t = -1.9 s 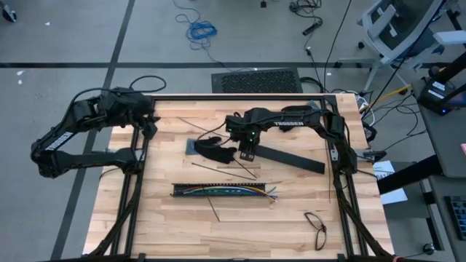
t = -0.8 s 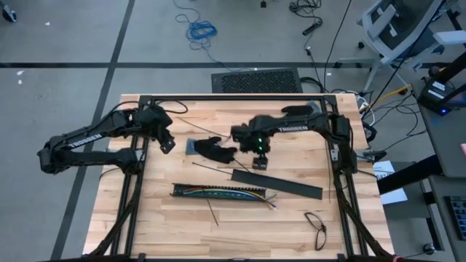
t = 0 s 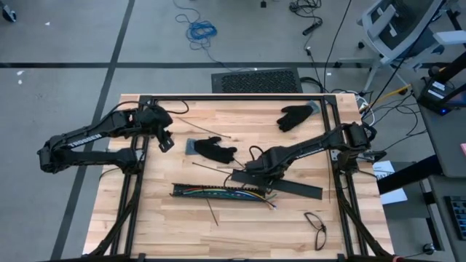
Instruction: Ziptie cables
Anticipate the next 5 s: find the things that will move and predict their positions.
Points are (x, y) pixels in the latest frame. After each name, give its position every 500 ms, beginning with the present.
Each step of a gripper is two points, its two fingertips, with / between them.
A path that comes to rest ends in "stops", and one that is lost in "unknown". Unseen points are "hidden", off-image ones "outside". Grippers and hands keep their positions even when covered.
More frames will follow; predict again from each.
long black cable duct cover: (277, 184) (277, 181) (274, 156) (272, 131) (270, 111) (270, 111) (270, 111) (270, 111) (270, 112) stops
black zip tie: (224, 172) (224, 170) (224, 166) (224, 163) stops
robot's left gripper: (167, 127)/(171, 133) (170, 124)/(174, 131) (170, 124)/(174, 131) (168, 121)/(173, 127) (167, 120)/(172, 127) (168, 120)/(172, 127) (169, 119)/(174, 126) stops
robot's right gripper: (272, 181)/(279, 172) (274, 174)/(276, 170) (274, 150)/(274, 150) (280, 114)/(280, 114) (264, 146)/(266, 144) (252, 117)/(257, 111) (266, 117)/(270, 115) (271, 111)/(272, 111) (280, 115)/(280, 115) (279, 125)/(279, 125) (273, 117)/(274, 116)

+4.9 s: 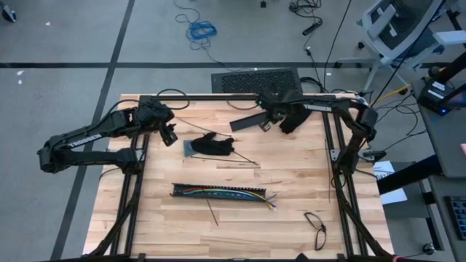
long black cable duct cover: (269, 116) (269, 116) (269, 116) (269, 116) (269, 115) (272, 111) (274, 116) (271, 120) (269, 124) (267, 127) (265, 130)
black glove with grey cuff: (298, 118) (298, 118) (298, 118) (298, 118) (298, 118) (298, 121) (300, 127) (298, 132) stops
robot's left gripper: (171, 117)/(175, 124) (171, 117)/(175, 124) (171, 117)/(175, 124) (171, 117)/(175, 124) (171, 117)/(175, 124) (170, 117)/(175, 124) (170, 118)/(175, 124) (170, 118)/(175, 124) (178, 115)/(183, 121) (195, 118)/(198, 125) (196, 126)/(199, 133)
robot's right gripper: (272, 120)/(272, 120) (269, 111)/(275, 108) (270, 109)/(277, 105) (278, 118)/(283, 111) (280, 118)/(284, 111) (282, 116)/(283, 113) (285, 125)/(285, 125) (279, 125)/(279, 125) (277, 125)/(277, 125) (269, 121)/(269, 121) (278, 120)/(283, 114)

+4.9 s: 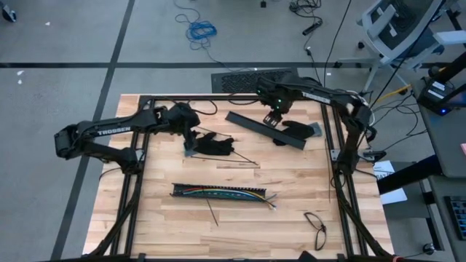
long black cable duct cover: (265, 130) (266, 130) (267, 130) (268, 131) (269, 132) (266, 132) (262, 138) (254, 145) (250, 141) (246, 138) (243, 143)
robot's left gripper: (197, 126)/(199, 133) (196, 125)/(198, 132) (195, 125)/(198, 133) (195, 125)/(198, 133) (195, 125)/(198, 133) (196, 118)/(198, 126) (199, 106)/(202, 115) (197, 127)/(198, 135) (196, 126)/(198, 133) (199, 122)/(201, 122) (199, 122)/(202, 122)
robot's right gripper: (277, 118)/(281, 113) (276, 127)/(281, 120) (272, 131)/(277, 126) (277, 134)/(280, 131) (281, 135)/(281, 135) (280, 133)/(280, 133) (274, 140)/(274, 140) (270, 148)/(270, 148) (264, 147)/(264, 147) (262, 140)/(262, 140) (259, 145)/(259, 145)

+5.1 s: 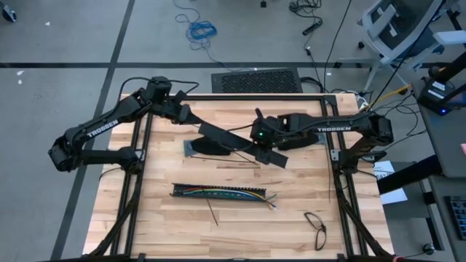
long black cable duct cover: (242, 145) (237, 142) (238, 142) (233, 138) (221, 129) (217, 123) (220, 132) (218, 133) (211, 124) (206, 112) (205, 107)
robot's left gripper: (199, 122)/(202, 122) (201, 129)/(203, 129) (204, 126)/(205, 126) (205, 125)/(205, 125) (198, 123)/(198, 123) (189, 119)/(189, 119) (198, 131)/(198, 132) (192, 129)/(192, 129) (188, 121)/(188, 121) (175, 113)/(175, 113) (174, 118)/(174, 118)
robot's right gripper: (258, 145)/(258, 145) (254, 142)/(254, 142) (254, 142)/(254, 142) (252, 141)/(253, 140) (246, 142)/(250, 135) (247, 130)/(250, 125) (246, 133)/(248, 129) (241, 133)/(243, 130) (244, 123)/(246, 121) (247, 109)/(251, 110) (245, 96)/(250, 97)

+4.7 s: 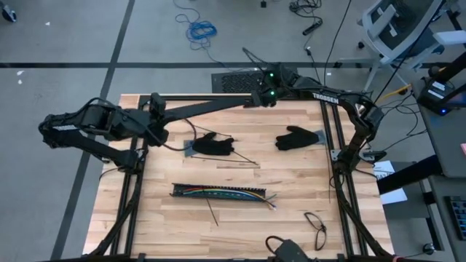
long black cable duct cover: (205, 108) (204, 107) (203, 107) (202, 106) (202, 111) (202, 116) (202, 117) (202, 119) (205, 122) (206, 124) (210, 112)
robot's left gripper: (177, 114)/(177, 114) (173, 117)/(173, 117) (174, 119)/(174, 119) (173, 117)/(173, 117) (171, 123)/(171, 123) (174, 133)/(174, 133) (173, 133)/(173, 133) (172, 131)/(171, 133) (172, 136)/(170, 146) (167, 148)/(166, 160) (157, 149)/(158, 160)
robot's right gripper: (244, 107)/(249, 108) (241, 95)/(245, 98) (237, 93)/(240, 96) (235, 91)/(236, 95) (236, 97)/(236, 100) (235, 97)/(235, 100) (233, 102)/(233, 103) (233, 100)/(233, 101) (233, 102)/(233, 102) (233, 102)/(233, 102) (238, 92)/(238, 92)

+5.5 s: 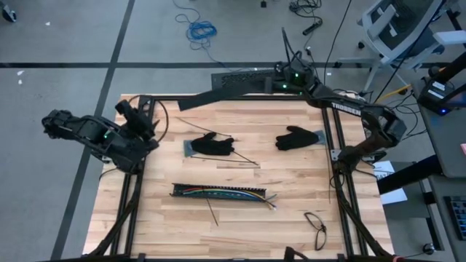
long black cable duct cover: (226, 93) (225, 110) (223, 121) (225, 127) (231, 134) (232, 138) (234, 143) (237, 148) (239, 151) stops
black glove with grey cuff: (209, 146) (209, 146) (209, 147) (208, 149) (208, 149) (210, 152) (212, 157) (216, 161) stops
black zip tie: (224, 160) (224, 160) (224, 161) (224, 162) (224, 163) (225, 165) (228, 168) (229, 169) stops
robot's left gripper: (155, 113)/(162, 122) (165, 119)/(170, 128) (173, 114)/(175, 124) (175, 110)/(178, 120) (175, 108)/(179, 118) (175, 108)/(179, 118) (175, 108)/(179, 118) (174, 108)/(178, 118) (173, 110)/(176, 120) stops
robot's right gripper: (249, 82)/(249, 82) (244, 95)/(244, 95) (244, 123)/(244, 123) (247, 121)/(247, 121) (253, 127)/(253, 127) (256, 130)/(260, 131) (262, 138)/(270, 140) (266, 142)/(276, 144) (272, 148)/(284, 149) (274, 148)/(286, 148) (264, 119)/(275, 120)

